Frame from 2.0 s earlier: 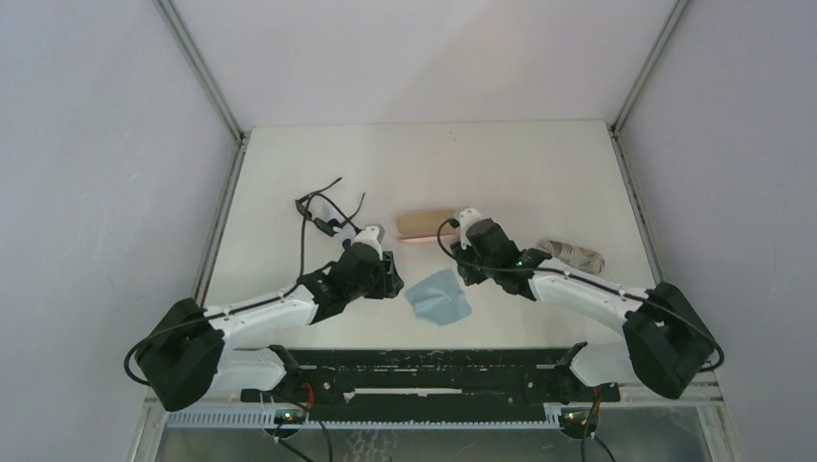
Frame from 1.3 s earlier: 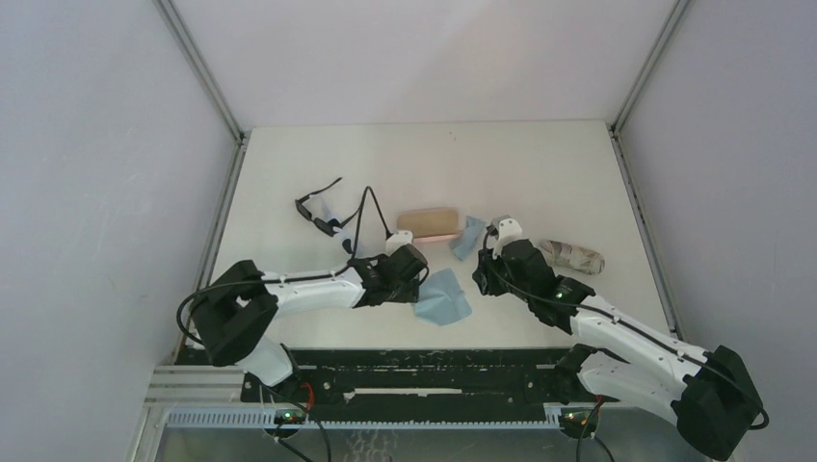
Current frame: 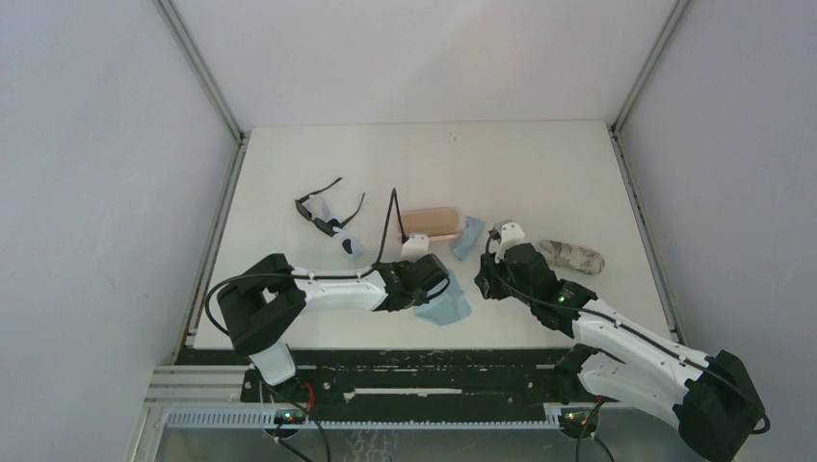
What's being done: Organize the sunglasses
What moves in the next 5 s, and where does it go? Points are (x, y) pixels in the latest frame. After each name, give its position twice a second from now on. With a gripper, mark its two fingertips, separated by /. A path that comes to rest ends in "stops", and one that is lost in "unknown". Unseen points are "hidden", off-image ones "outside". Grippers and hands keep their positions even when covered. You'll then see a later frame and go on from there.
left gripper: (428, 295)/(421, 304) (418, 291)/(411, 299) (410, 283)/(403, 291) (408, 283)/(402, 292) (407, 285)/(402, 292) (407, 284)/(402, 292) (406, 284)/(401, 292) (407, 282)/(402, 291) (409, 277)/(405, 285) stops
right gripper: (475, 281)/(485, 299) (467, 269)/(478, 287) (453, 266)/(465, 279) (437, 260)/(450, 270) (429, 268)/(442, 278) (430, 268)/(441, 277) (431, 269)/(440, 276) (439, 270)/(446, 277) (449, 268)/(455, 275) (454, 266)/(461, 274) (457, 270)/(463, 278)

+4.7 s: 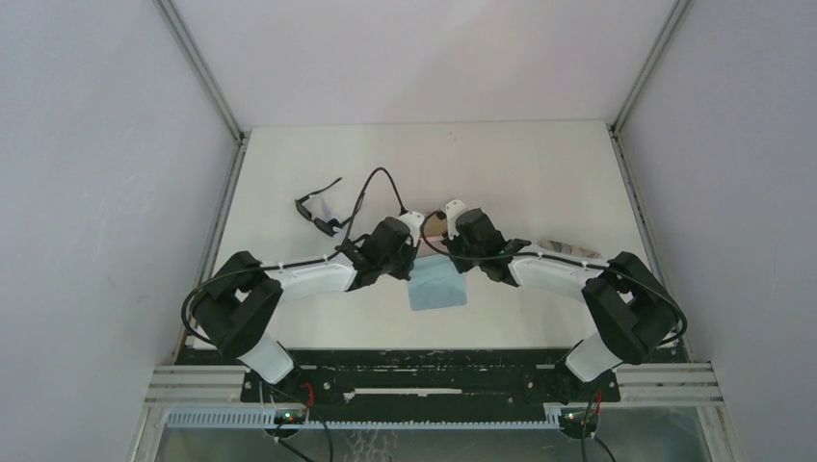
light blue square cleaning cloth: (437, 283) (438, 287) (438, 292) (438, 295) (438, 298) stops
left gripper: (412, 272)/(408, 280) (414, 279)/(408, 288) (415, 288)/(408, 297) (414, 296)/(407, 305) (415, 305)/(404, 316) (413, 306)/(399, 320) (412, 294)/(400, 307) (415, 291)/(405, 303) stops
right gripper: (456, 265)/(462, 273) (458, 274)/(465, 282) (461, 288)/(467, 296) (461, 291)/(467, 299) (458, 298)/(468, 308) (463, 289)/(473, 301) (462, 285)/(471, 297) stops

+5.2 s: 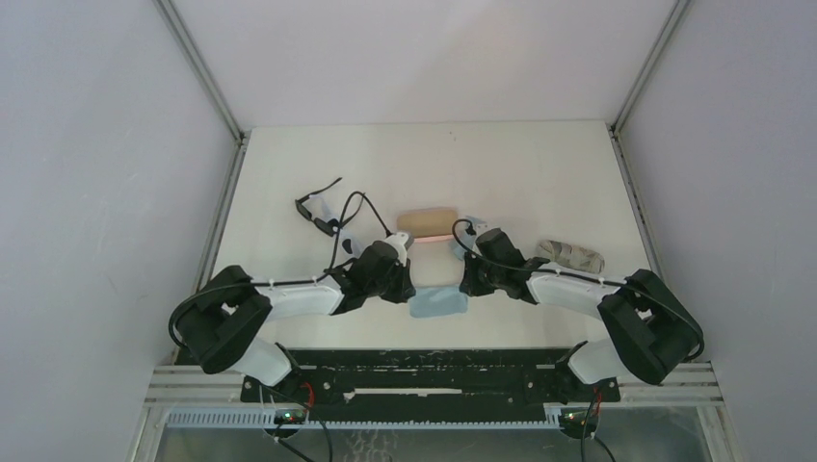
light blue square cleaning cloth: (438, 301) (435, 278) (433, 254) (432, 247) (430, 241) (429, 236) (429, 231) stops
left gripper: (415, 294)/(408, 301) (413, 273)/(406, 281) (411, 251)/(404, 260) (410, 242)/(402, 252) (407, 236)/(401, 245) (407, 229)/(402, 238) (408, 223)/(402, 232) stops
right gripper: (461, 287)/(467, 295) (457, 265)/(464, 274) (454, 242)/(461, 251) (453, 235)/(461, 244) (450, 228)/(457, 236) (449, 220)/(456, 228) (448, 215)/(456, 223) stops

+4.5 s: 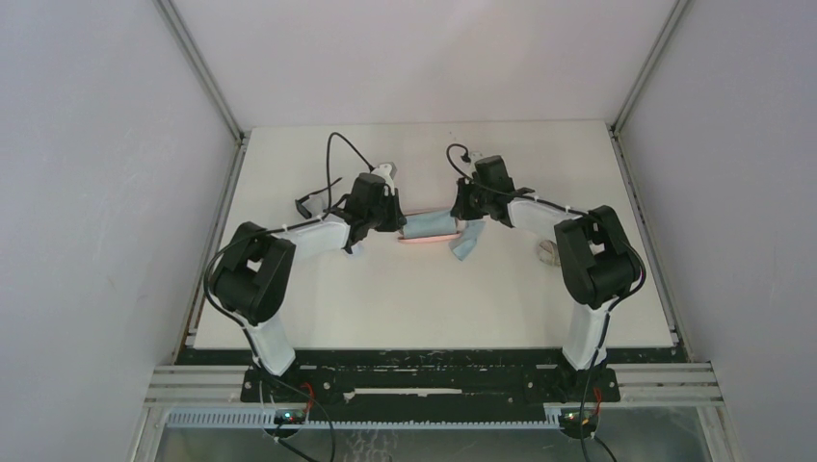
left gripper: (406, 221)/(401, 230) (407, 218)/(400, 228) (408, 215)/(400, 226) (409, 214)/(400, 226) (411, 214)/(400, 226) (410, 213)/(399, 226) (405, 210)/(394, 225) (362, 220)/(350, 236) (317, 232)/(304, 248) (316, 228)/(302, 242) (303, 188)/(288, 201)
right gripper: (451, 212)/(458, 219) (450, 212)/(459, 221) (449, 213)/(459, 222) (449, 213)/(460, 222) (448, 212)/(461, 221) (450, 209)/(463, 218) (459, 208)/(473, 219) (462, 223)/(475, 238) (464, 239)/(477, 258) (466, 249)/(479, 268) (468, 251)/(480, 269)

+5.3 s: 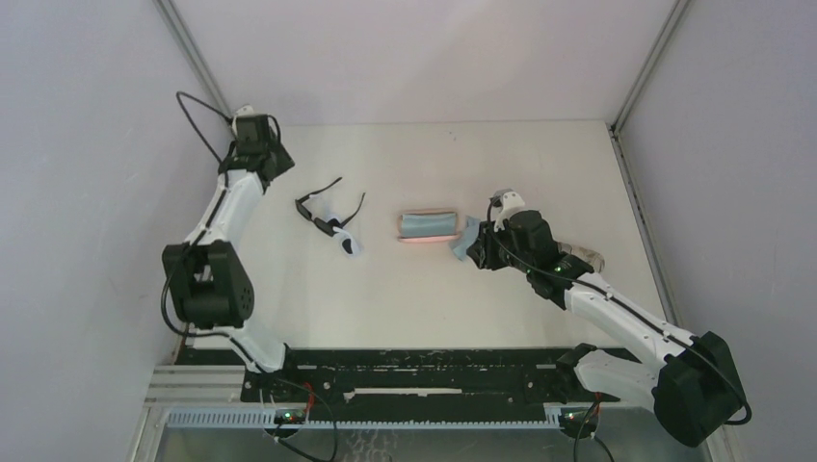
black sunglasses: (324, 211) (324, 211) (324, 211) (324, 211) (326, 212) (328, 211) (332, 205) (333, 203) stops
white-framed sunglasses: (342, 231) (342, 231) (342, 231) (342, 231) (343, 232) (348, 228) (354, 215) (357, 209) stops
left gripper: (294, 163)/(278, 175) (305, 165)/(285, 171) (310, 190)/(290, 193) (307, 195)/(293, 197) (306, 200)/(297, 200) (306, 201)/(299, 202) (307, 200)/(301, 202) (308, 200)/(302, 202) (311, 200)/(305, 203) (313, 200)/(308, 203) (313, 195)/(307, 196)

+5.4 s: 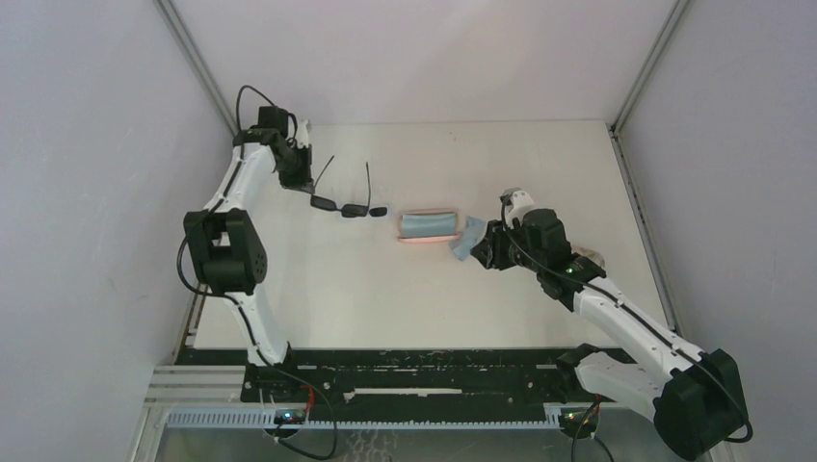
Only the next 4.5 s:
black sunglasses: (341, 197) (340, 194) (316, 227) (315, 227) (315, 227) (315, 227) (316, 226) (318, 221) (318, 209) (323, 183)
left gripper: (313, 190)/(306, 191) (310, 176)/(299, 180) (313, 179)/(296, 187) (304, 198)/(284, 209) (299, 212)/(277, 226) (298, 220)/(284, 231) (298, 227)/(290, 235) (300, 226)/(294, 234) (300, 217)/(294, 225) (299, 192)/(294, 200)

